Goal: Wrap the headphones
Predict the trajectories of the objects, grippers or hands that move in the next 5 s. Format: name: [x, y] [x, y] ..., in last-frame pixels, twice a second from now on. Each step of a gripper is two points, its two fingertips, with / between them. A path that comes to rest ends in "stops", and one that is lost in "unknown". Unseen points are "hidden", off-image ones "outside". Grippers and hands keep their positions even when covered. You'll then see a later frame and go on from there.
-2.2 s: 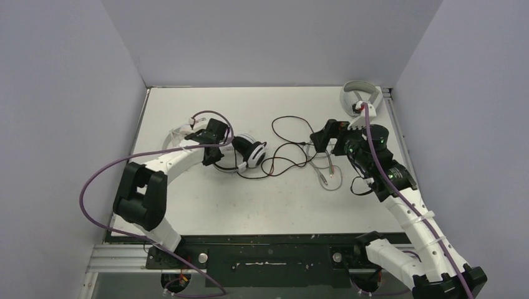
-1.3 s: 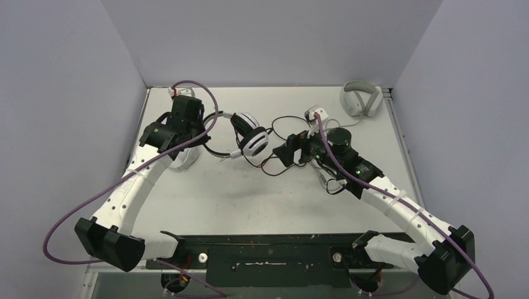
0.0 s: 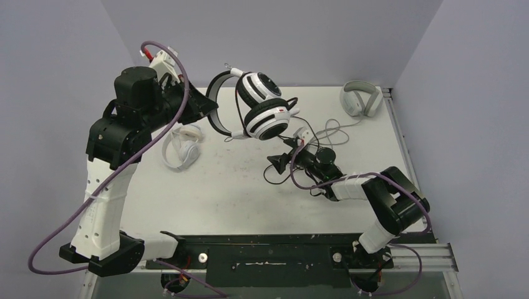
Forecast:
black and white corded headphones: [254, 104] [254, 102] [254, 102] [254, 99] [246, 99] [238, 99] [245, 129] [256, 147] [268, 157] [275, 144] [273, 132]
robot's left gripper: [215, 104]/[216, 104] [215, 101]/[216, 100] [216, 101]/[217, 101] [216, 100]/[217, 100] [216, 80]/[218, 79] [197, 96]/[198, 96] [210, 118]/[212, 119] [225, 134]/[227, 135] [235, 140]/[237, 140] [243, 132]/[244, 132] [237, 118]/[239, 118]
robot's right gripper: [267, 157]/[283, 140] [276, 158]/[292, 139] [277, 142]/[295, 124] [265, 146]/[267, 144] [249, 185]/[250, 183] [248, 178]/[249, 176] [270, 133]/[272, 131] [281, 121]/[282, 120] [281, 132]/[283, 130] [274, 140]/[278, 135] [265, 144]/[269, 137]

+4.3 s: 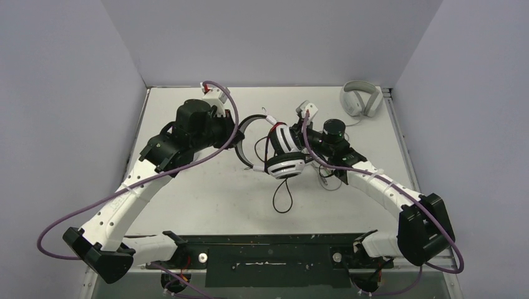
black and white corded headphones: [275, 148] [273, 136] [270, 125] [266, 123] [265, 128] [271, 115] [276, 103] [267, 84] [257, 90] [255, 122] [254, 143]
robot's left gripper: [242, 135]/[243, 135] [241, 123]/[242, 123] [229, 107]/[231, 106] [236, 108]/[238, 107] [227, 129]/[229, 128] [235, 121]/[237, 120] [244, 106]/[246, 105] [234, 92]/[235, 90] [224, 99]/[225, 98] [216, 118]/[218, 117] [218, 121]/[220, 122]
robot's right gripper: [277, 137]/[279, 134] [269, 141]/[274, 135] [257, 159]/[260, 153] [266, 151]/[270, 144] [273, 134]/[282, 121] [274, 143]/[282, 131] [266, 155]/[269, 147] [254, 169]/[256, 160] [249, 174]/[250, 166] [245, 156]/[246, 152] [269, 132]/[270, 130]

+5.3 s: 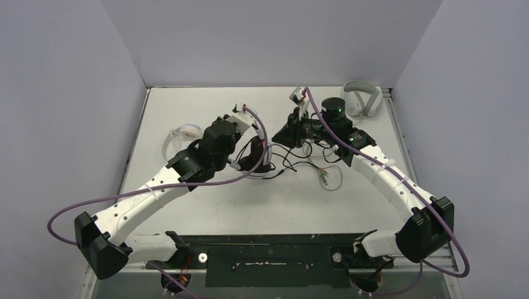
black and white corded headphones: [254, 154] [262, 160] [262, 155] [262, 137] [263, 118] [264, 98] [264, 82] [234, 60] [224, 101] [248, 151] [259, 160]
robot's left gripper: [223, 127]/[225, 128] [233, 136]/[234, 137] [228, 134]/[230, 135] [221, 127]/[223, 127] [221, 106]/[223, 106] [226, 94]/[228, 94] [227, 84]/[229, 83] [205, 72]/[206, 70] [180, 98]/[182, 97] [216, 124]/[218, 125] [227, 135]/[228, 136]
robot's right gripper: [272, 138]/[274, 136] [282, 141]/[287, 136] [298, 142]/[318, 132] [297, 163]/[317, 152] [282, 172]/[297, 156] [273, 163]/[288, 147] [271, 161]/[273, 158] [252, 184]/[253, 182] [250, 168]/[251, 166] [261, 135]/[263, 133] [281, 136]/[283, 135]

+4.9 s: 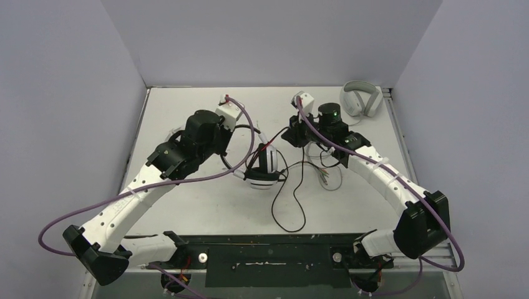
black and white corded headphones: [257, 161] [274, 152] [280, 137] [262, 101] [244, 96] [228, 111] [228, 144] [240, 160] [252, 165] [262, 164] [273, 150]
robot's left gripper: [226, 135]/[228, 136] [242, 135]/[244, 135] [243, 123]/[245, 123] [228, 103]/[229, 102] [211, 101]/[212, 100] [187, 116]/[189, 115] [192, 136]/[194, 136] [205, 141]/[207, 141] [219, 146]/[221, 147] [231, 146]/[232, 146] [244, 135]/[245, 135]
robot's right gripper: [281, 136]/[283, 134] [276, 142]/[278, 139] [273, 144]/[275, 140] [262, 172]/[264, 168] [243, 198]/[244, 194] [234, 188]/[235, 184] [232, 173]/[232, 171] [254, 148]/[255, 146] [264, 141]/[266, 139] [278, 144]/[282, 141] [274, 153]/[280, 147]

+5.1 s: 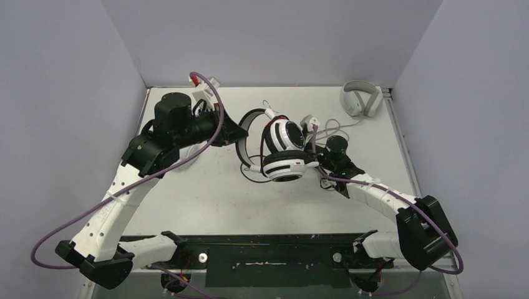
black and white corded headphones: [276, 145] [261, 114] [246, 83] [238, 113] [240, 144] [247, 158] [254, 170] [258, 165] [262, 153] [271, 132] [275, 107]
robot's left gripper: [246, 132]/[247, 132] [241, 105]/[243, 105] [213, 90]/[214, 89] [193, 113]/[195, 113] [205, 127]/[207, 128] [222, 141]/[223, 142] [229, 150]/[230, 151] [226, 148]/[227, 149] [228, 136]/[230, 136] [236, 121]/[238, 121] [241, 102]/[243, 101]
robot's right gripper: [273, 152]/[279, 145] [263, 160]/[265, 157] [246, 181]/[246, 179] [239, 170]/[239, 168] [249, 157]/[250, 154] [263, 152]/[264, 150] [272, 153]/[274, 151] [273, 153]/[277, 149] [276, 151]/[284, 144] [272, 153]/[279, 145] [263, 161]/[266, 154]

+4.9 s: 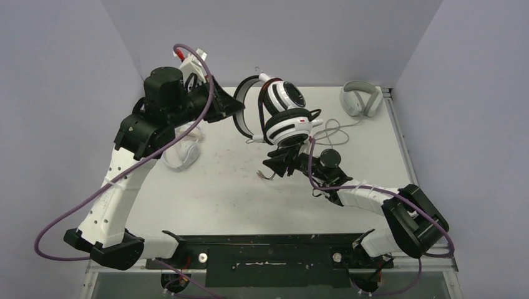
black and white corded headphones: [277, 111] [260, 83] [241, 73] [229, 109] [239, 156] [251, 164] [270, 152] [274, 138] [276, 131] [274, 122] [273, 113]
robot's left gripper: [242, 105]/[243, 104] [225, 80]/[227, 79] [200, 78]/[202, 77] [179, 106]/[181, 105] [205, 133]/[207, 134] [219, 143]/[221, 144] [237, 133]/[239, 134] [240, 122]/[242, 122] [240, 113]/[242, 113] [236, 106]/[237, 105] [238, 105]/[239, 104]
robot's right gripper: [264, 160]/[268, 153] [252, 173]/[253, 168] [247, 187]/[248, 184] [243, 166]/[244, 164] [256, 142]/[257, 140] [273, 146]/[275, 144] [275, 152]/[284, 143] [273, 152]/[282, 141] [272, 157]/[278, 148] [276, 162]/[283, 151] [284, 150]/[293, 137]

